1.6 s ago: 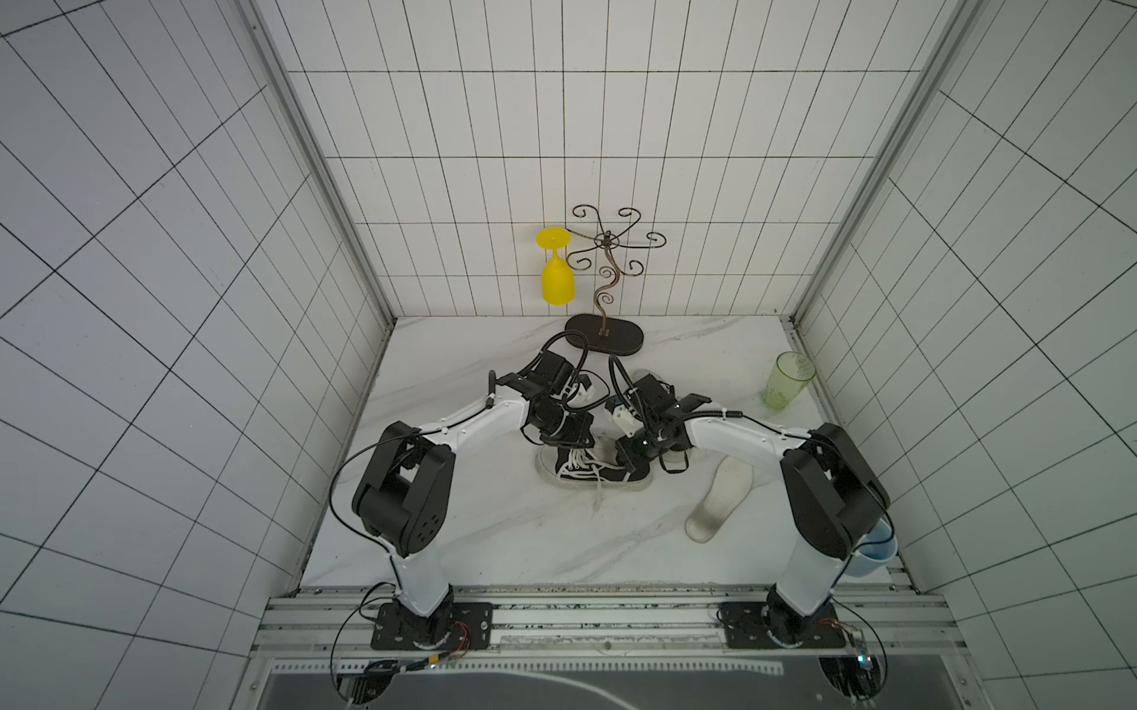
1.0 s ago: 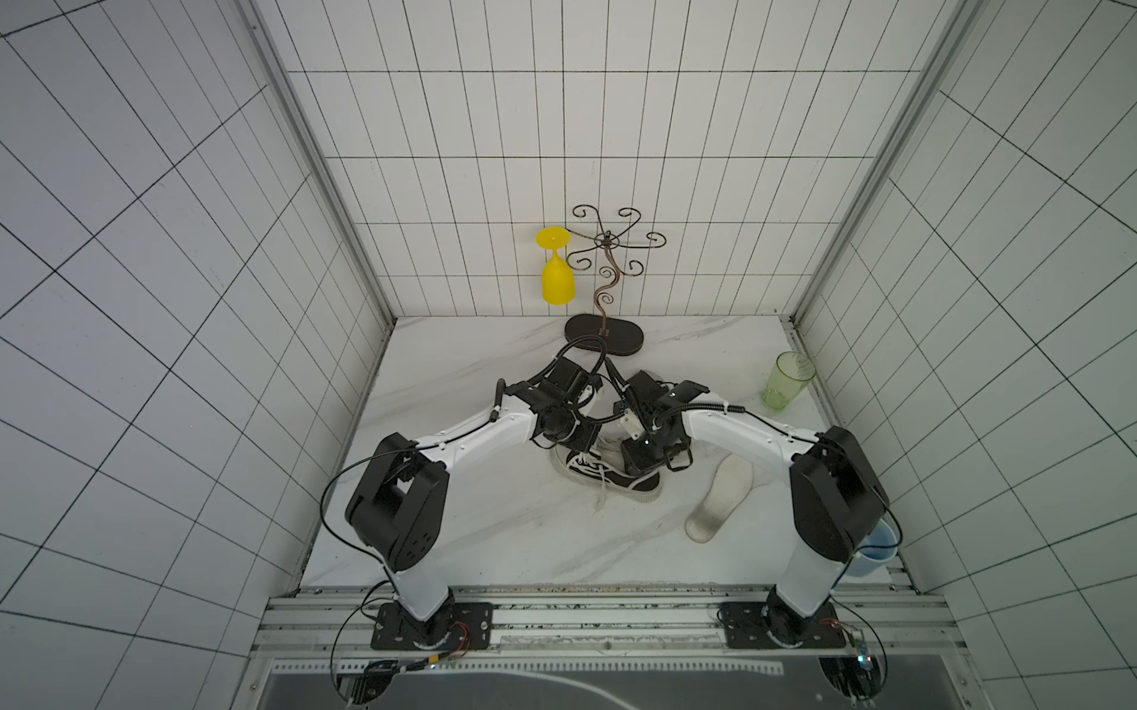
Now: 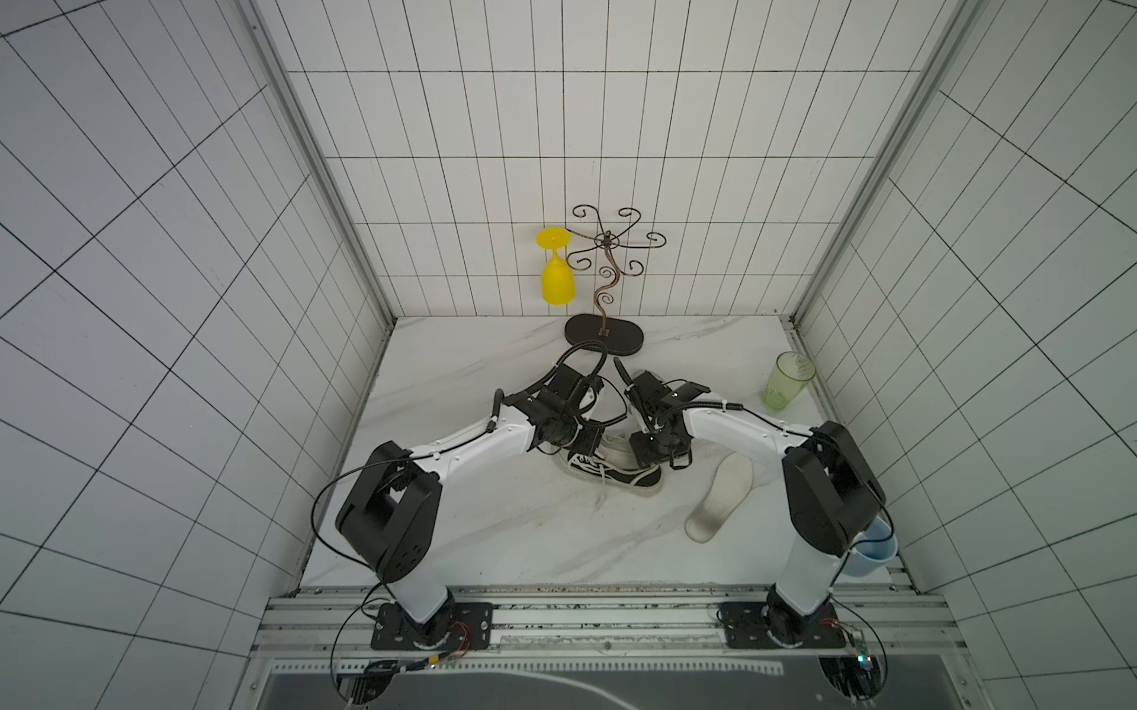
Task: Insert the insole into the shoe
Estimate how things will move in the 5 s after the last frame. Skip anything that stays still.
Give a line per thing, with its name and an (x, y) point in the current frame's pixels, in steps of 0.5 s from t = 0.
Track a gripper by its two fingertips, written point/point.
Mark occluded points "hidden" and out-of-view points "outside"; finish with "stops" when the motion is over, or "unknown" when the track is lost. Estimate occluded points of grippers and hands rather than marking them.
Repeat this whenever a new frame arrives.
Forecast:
black sneaker with white laces: (608, 467) (608, 467) (608, 467) (607, 467) (605, 465) (590, 455) (569, 437) (555, 414) (552, 403) stops
robot's left gripper: (596, 442)/(597, 442) (595, 441)/(596, 441) (592, 440)/(593, 440) (594, 441)/(595, 441) (594, 439)/(595, 440) (580, 429)/(580, 429) (558, 406)/(558, 406) (548, 378)/(549, 379) (549, 353)/(556, 370) (577, 332)/(596, 344) (585, 388)/(603, 392)
robot's right gripper: (641, 462)/(664, 455) (638, 459)/(663, 452) (644, 461)/(663, 455) (639, 468)/(661, 460) (605, 462)/(628, 456) (607, 448)/(632, 444) (631, 415)/(656, 416) (636, 417)/(662, 418) (641, 414)/(667, 416) (675, 410)/(695, 412) (678, 411)/(694, 414)

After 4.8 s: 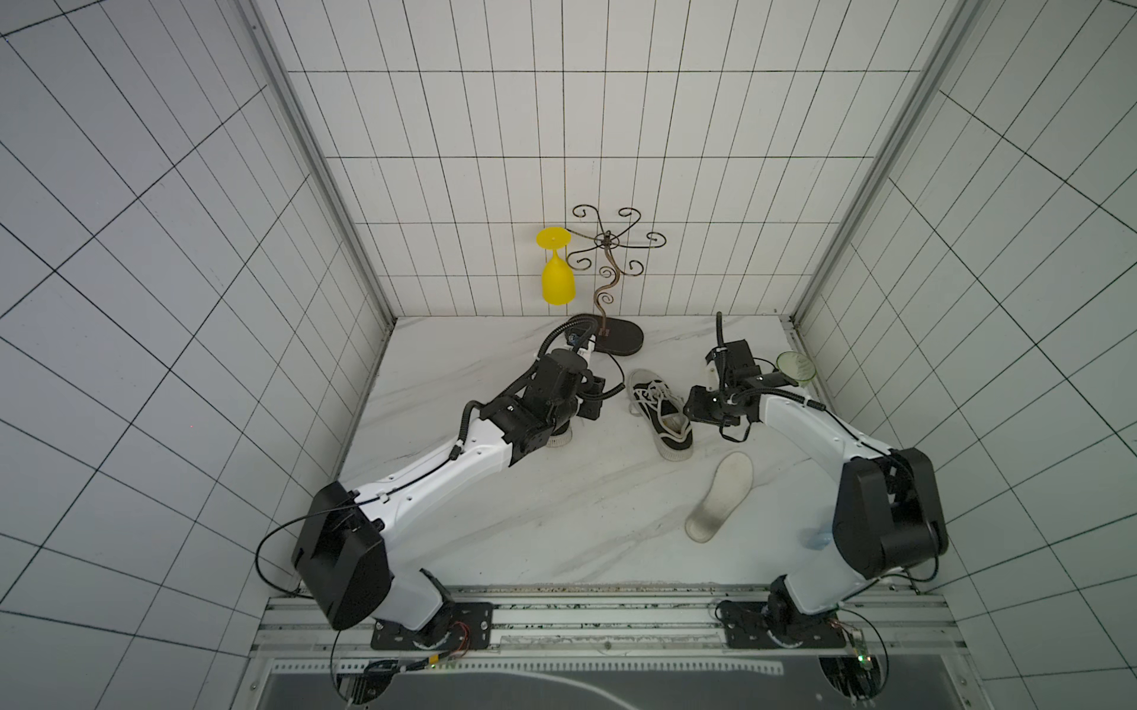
black sneaker with white laces: (661, 412) (661, 412) (629, 444) (619, 467) stops
robot's left gripper: (584, 377)/(603, 381) (581, 399)/(600, 402) (589, 415)/(608, 418) (609, 450)/(624, 456) (621, 458)/(631, 467) (617, 458)/(627, 471) (613, 454)/(620, 464) (625, 454)/(626, 455) (625, 451)/(626, 451) (612, 448)/(613, 447) (612, 452)/(613, 452)
robot's right gripper: (684, 411)/(700, 414) (681, 416)/(682, 416) (640, 452)/(642, 452) (632, 457)/(648, 455) (671, 444)/(691, 447) (672, 444)/(693, 447) (674, 444)/(694, 447) (666, 450)/(687, 453) (649, 472)/(674, 476) (656, 472)/(685, 473) (676, 454)/(682, 455)

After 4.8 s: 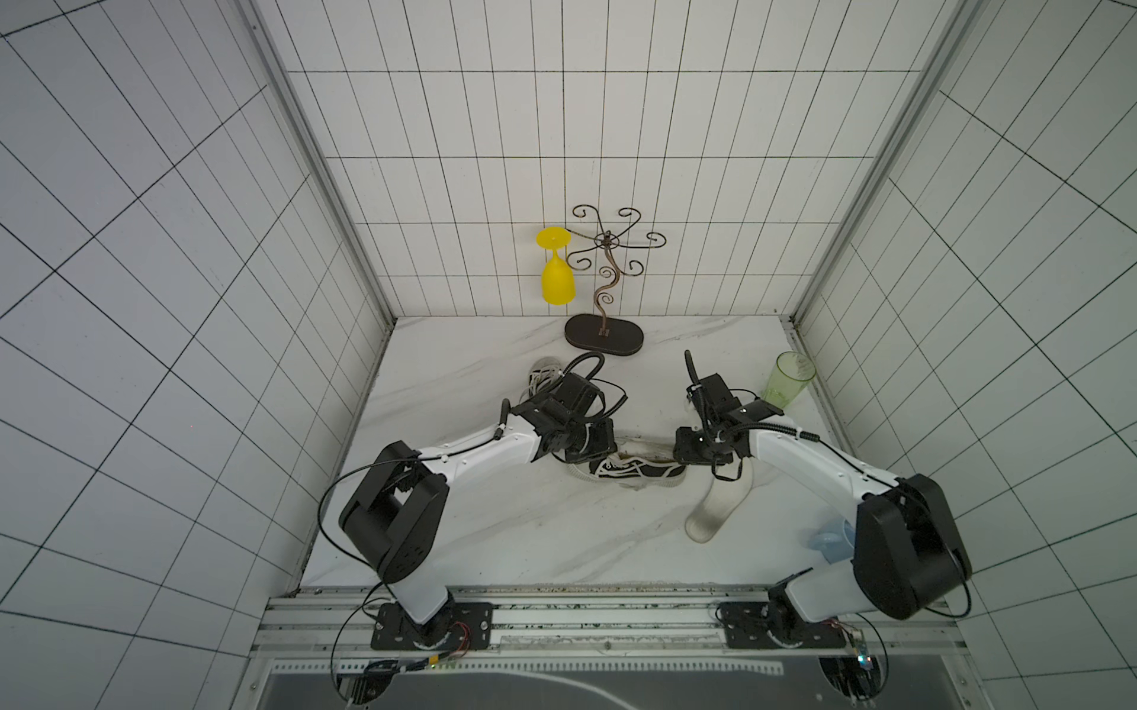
robot's left gripper: (613, 448)/(614, 448) (601, 455)/(602, 454) (593, 454)/(593, 454) (594, 450)/(595, 450) (592, 450)/(593, 450) (585, 448)/(592, 446) (584, 439)/(597, 436) (581, 413)/(594, 412) (577, 408)/(592, 407) (575, 406)/(589, 405) (593, 405)/(608, 407)
robot's right gripper: (677, 454)/(697, 455) (669, 453)/(672, 453) (668, 455)/(670, 456) (666, 455)/(668, 456) (667, 456)/(669, 457) (659, 450)/(671, 453) (674, 435)/(691, 441) (723, 454)/(741, 464) (743, 477)/(759, 488) (746, 482)/(749, 485) (736, 465)/(737, 466)

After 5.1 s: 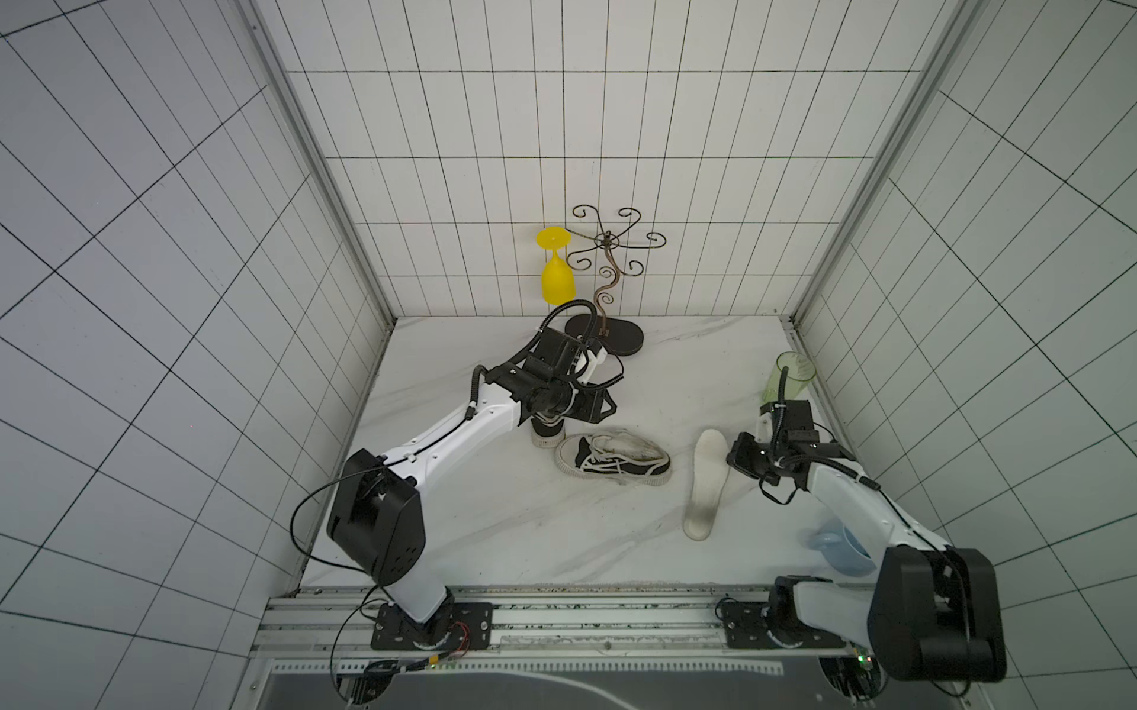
white insole: (705, 481) (673, 457) (657, 462) (655, 463) (656, 450) (654, 432) stops
robot's left gripper: (599, 406)/(615, 410) (618, 409)/(635, 421) (625, 413)/(640, 426) (632, 428)/(639, 433) (633, 427)/(634, 428) (623, 411)/(624, 411) (632, 409)/(633, 409) (628, 417)/(628, 417) stops
robot's right gripper: (727, 457)/(728, 458) (686, 413)/(687, 413) (654, 432)/(655, 432) (655, 427)/(656, 426) (651, 426)/(654, 425) (633, 446)/(666, 422) (640, 432)/(681, 411) (647, 424)/(688, 401) (639, 449)/(673, 421) (630, 455)/(661, 425) (632, 452)/(659, 424)

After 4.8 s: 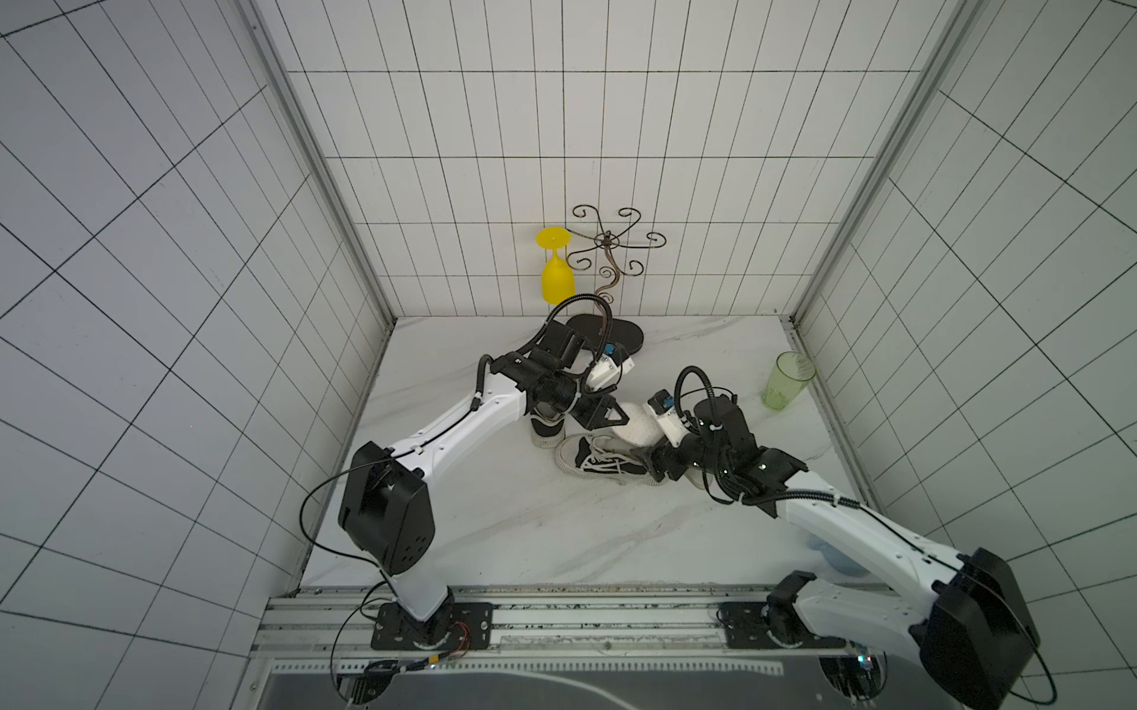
white insole: (656, 438) (651, 432) (650, 434) (649, 435) (648, 435) (651, 435) (654, 437) (670, 434) (681, 435) (682, 440) (686, 460)
robot's left gripper: (626, 421)/(627, 421) (625, 409)/(626, 410) (626, 416)/(627, 417) (626, 418)/(626, 419) (626, 417)/(626, 418) (623, 410)/(629, 414) (611, 391)/(624, 396) (588, 404)/(606, 407) (587, 434)/(607, 437) (589, 441)/(602, 444) (612, 437)/(613, 437)
robot's right gripper: (632, 450)/(658, 424) (632, 458)/(660, 427) (638, 451)/(666, 420) (634, 450)/(662, 418) (636, 445)/(653, 424) (640, 440)/(652, 425) (646, 440)/(651, 434) (660, 431)/(667, 426) (676, 433)/(683, 429) (676, 439)/(683, 434) (679, 459)/(686, 455)

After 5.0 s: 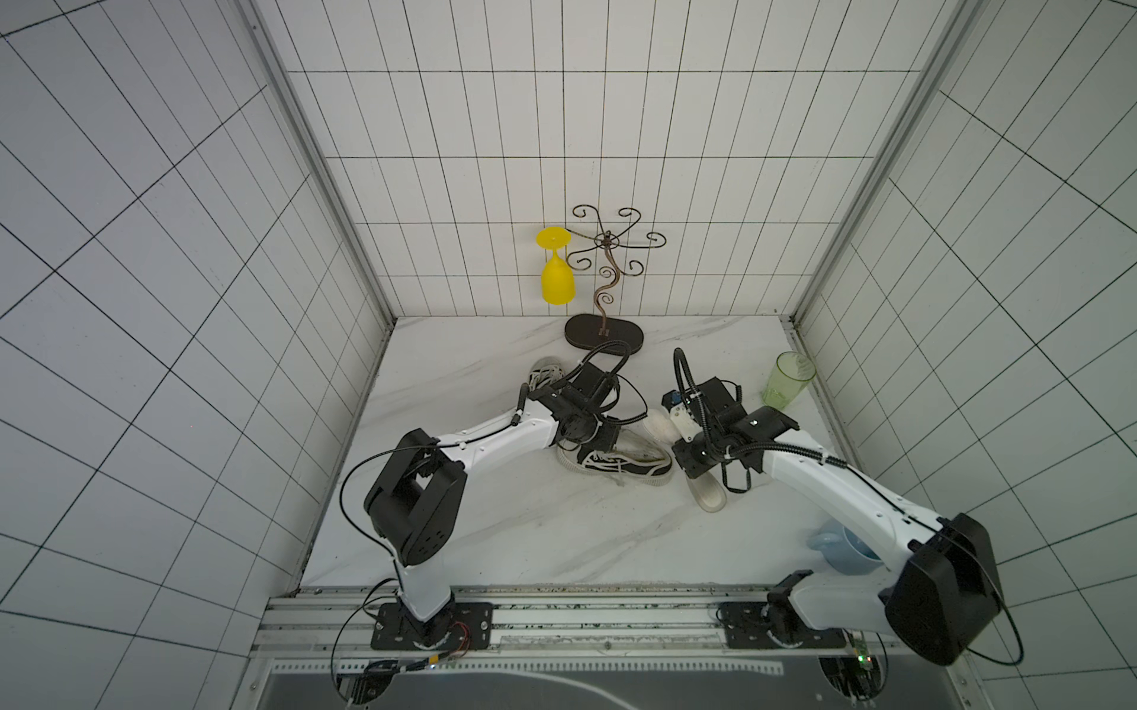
black sneaker with white laces: (616, 454) (645, 441) (647, 446) (647, 449) (651, 449) (652, 449) (656, 444) (656, 439) (655, 437) (649, 439) (643, 442)
white insole: (686, 460) (689, 470) (687, 481) (684, 489) (682, 492) (682, 495) (683, 483) (681, 466) (676, 450) stops
robot's left gripper: (610, 438)/(610, 438) (644, 418)/(645, 419) (644, 428)/(644, 428) (642, 424)/(643, 424) (648, 423)/(649, 423) (649, 421)/(650, 421) (656, 425)/(656, 426) (658, 428)/(659, 429) (660, 430)/(660, 430) (652, 428)/(652, 429) (647, 429)/(648, 430)
robot's right gripper: (678, 458)/(685, 453) (685, 469)/(693, 467) (679, 481)/(688, 480) (676, 488)/(685, 487) (674, 492)/(683, 491) (674, 495)/(683, 495) (675, 474)/(684, 473) (681, 470)/(691, 468) (665, 444)/(675, 441) (652, 447)/(675, 438) (676, 456)/(702, 458)

